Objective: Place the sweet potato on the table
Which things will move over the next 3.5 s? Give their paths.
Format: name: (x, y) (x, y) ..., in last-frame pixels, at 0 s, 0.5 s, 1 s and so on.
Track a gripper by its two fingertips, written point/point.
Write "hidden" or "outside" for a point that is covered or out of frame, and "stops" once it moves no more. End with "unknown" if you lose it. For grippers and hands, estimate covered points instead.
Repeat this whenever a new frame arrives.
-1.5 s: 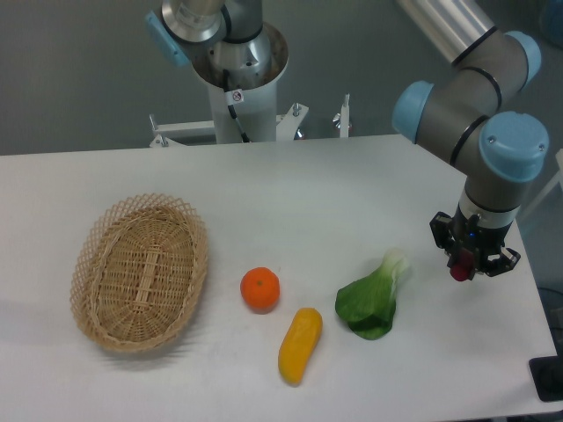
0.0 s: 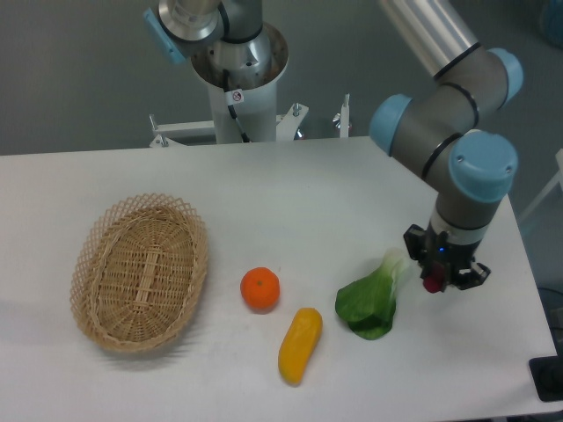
purple sweet potato: (439, 274) (400, 274) (356, 271) (334, 269) (319, 266) (309, 265) (311, 267) (313, 268)
gripper: (436, 283)/(434, 282) (399, 280)/(397, 279) (351, 278)/(350, 277) (311, 279)/(309, 276) (305, 271)/(291, 256) (319, 277)/(287, 243) (369, 285)/(332, 254) (427, 285)/(384, 257)

